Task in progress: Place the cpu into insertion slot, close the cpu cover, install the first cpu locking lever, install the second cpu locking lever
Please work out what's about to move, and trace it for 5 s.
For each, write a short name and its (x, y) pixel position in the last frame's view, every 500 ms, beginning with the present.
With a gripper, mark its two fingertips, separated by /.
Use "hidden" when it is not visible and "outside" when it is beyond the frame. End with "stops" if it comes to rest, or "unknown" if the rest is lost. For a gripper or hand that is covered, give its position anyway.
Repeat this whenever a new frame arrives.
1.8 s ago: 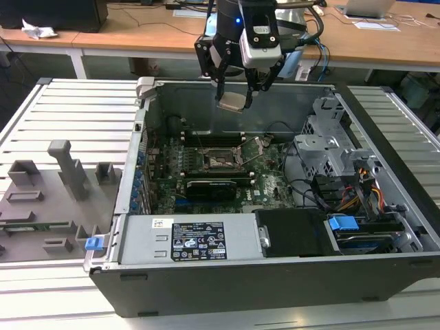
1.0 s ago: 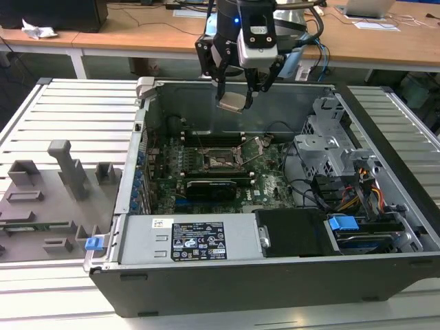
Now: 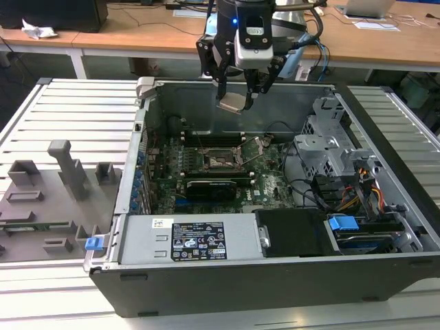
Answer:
silver CPU chip: (232, 103) (232, 103) (232, 103) (232, 104) (232, 104) (233, 105) (233, 105) (233, 106) (233, 108) (233, 110) (232, 113)
gripper: (247, 109)/(224, 102) (247, 110)/(224, 102) (247, 111)/(224, 102) (247, 111)/(225, 102) (247, 112)/(225, 103) (247, 112)/(225, 103) (247, 113)/(225, 104) (247, 114)/(225, 104) (247, 115)/(226, 105) (246, 116)/(226, 107) (246, 121)/(226, 111)

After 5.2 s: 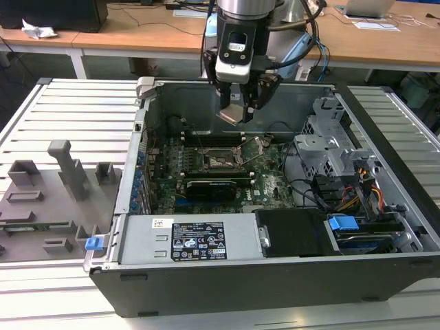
silver CPU chip: (232, 114) (232, 117) (232, 119) (232, 120) (232, 121) (232, 123) (232, 124) (232, 126) (231, 129) (230, 131) (229, 132)
gripper: (246, 123)/(227, 112) (245, 126)/(228, 114) (245, 128)/(228, 116) (244, 130)/(229, 117) (244, 131)/(229, 118) (243, 133)/(229, 119) (243, 134)/(230, 121) (242, 137)/(231, 123) (241, 139)/(231, 125) (240, 141)/(231, 127) (239, 142)/(230, 128)

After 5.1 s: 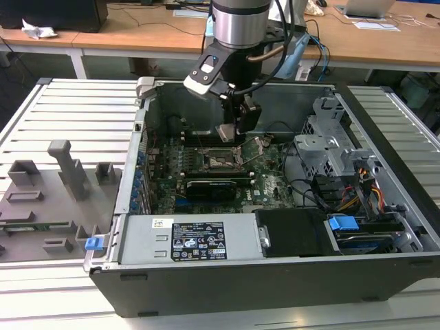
gripper: (239, 143)/(230, 128) (238, 143)/(230, 128) (238, 144)/(231, 129) (237, 145)/(232, 130) (236, 146)/(232, 131) (236, 147)/(232, 131) (236, 147)/(232, 132) (236, 148)/(232, 133) (236, 149)/(232, 133) stops

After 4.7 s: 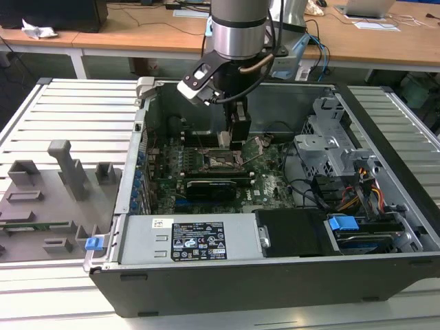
silver CPU chip: (229, 140) (229, 141) (229, 141) (228, 142) (227, 145) (226, 147) stops
gripper: (235, 151)/(232, 136) (235, 153)/(232, 137) (234, 153)/(232, 138) (234, 153)/(231, 138) (233, 155)/(230, 140) (232, 158)/(229, 143) stops

